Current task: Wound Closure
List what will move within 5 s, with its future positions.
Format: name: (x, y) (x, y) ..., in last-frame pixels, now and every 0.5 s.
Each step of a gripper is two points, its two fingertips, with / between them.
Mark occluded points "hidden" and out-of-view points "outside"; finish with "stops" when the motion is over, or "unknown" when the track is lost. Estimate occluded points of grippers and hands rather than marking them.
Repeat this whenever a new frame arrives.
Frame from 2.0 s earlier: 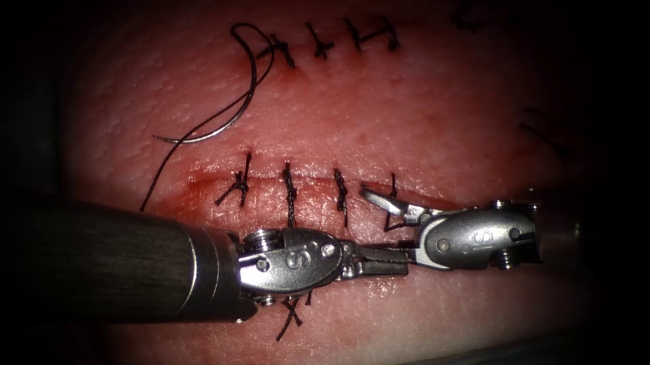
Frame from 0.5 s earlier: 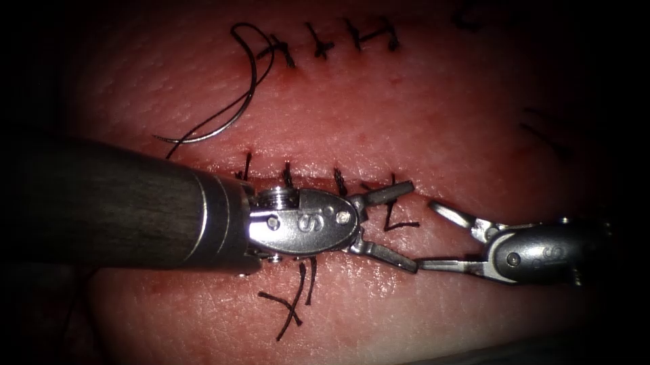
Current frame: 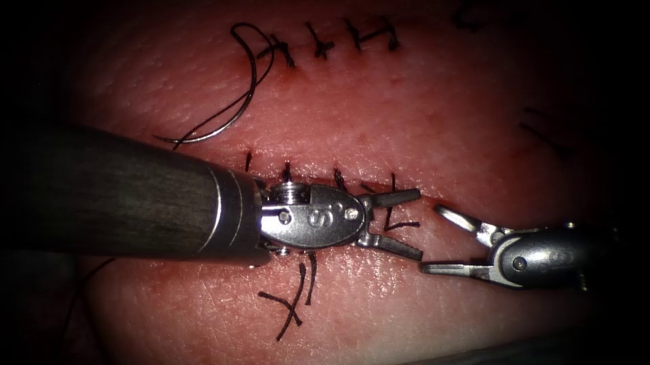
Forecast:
black suture tail: (402, 225) (404, 218) (394, 224) (392, 235) (391, 244) (391, 246) (391, 247) (391, 251) (389, 253) (387, 254) (385, 259)
left gripper: (419, 194)/(421, 255) (427, 211)/(427, 223) (411, 220)/(411, 233) (414, 231)/(412, 244) (415, 241)/(413, 253) (414, 244)/(413, 256) (414, 245)/(412, 257) (415, 248)/(413, 261) (411, 252)/(410, 264) (409, 254)/(408, 267) (407, 264)/(404, 277)
right gripper: (436, 208)/(420, 268) (436, 211)/(420, 271) (414, 197)/(399, 257) (386, 188)/(374, 246) (360, 179)/(351, 238) (343, 176)/(338, 235) (336, 180)/(332, 232) (322, 205)/(322, 214) (328, 196)/(327, 215) (350, 172)/(342, 232) (389, 177)/(369, 235)

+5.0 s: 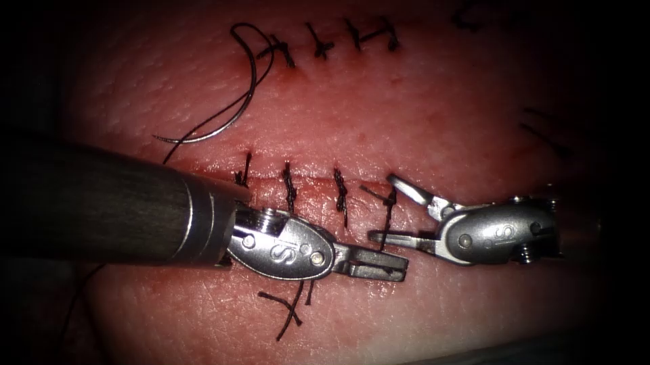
black suture tail: (385, 259) (404, 286) (427, 322) (420, 324) (397, 322) (385, 330) (411, 327) (438, 317) (430, 290) stops
black suture offcut: (292, 303) (292, 303) (292, 303) (292, 303) (287, 301) (278, 297) stops
left gripper: (407, 264)/(404, 277) (429, 296)/(426, 309) (456, 326)/(454, 339) (440, 317)/(434, 361) (404, 302)/(400, 361) (377, 272)/(385, 364) (419, 246)/(422, 354) (457, 221)/(454, 335) (417, 197)/(412, 294) (407, 185)/(409, 297) (380, 189)/(392, 303)
right gripper: (389, 177)/(369, 235) (482, 182)/(459, 240) (540, 188)/(513, 244) (530, 193)/(504, 250) (525, 197)/(497, 255) (521, 194)/(492, 254) (513, 197)/(485, 257) (508, 202)/(480, 260) (517, 206)/(489, 264) (514, 206)/(486, 264) (507, 198)/(479, 260)

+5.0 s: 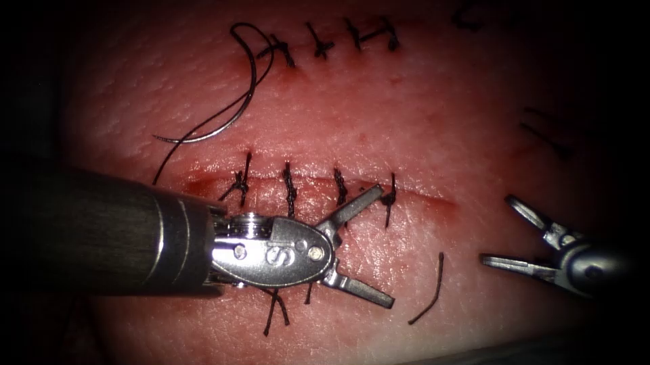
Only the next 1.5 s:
left gripper: (380, 189)/(392, 303) (278, 160)/(293, 275) (222, 149)/(237, 256) (201, 149)/(216, 245)
right gripper: (507, 198)/(479, 260) (497, 192)/(474, 257) (492, 185)/(473, 253) (492, 179)/(474, 249)

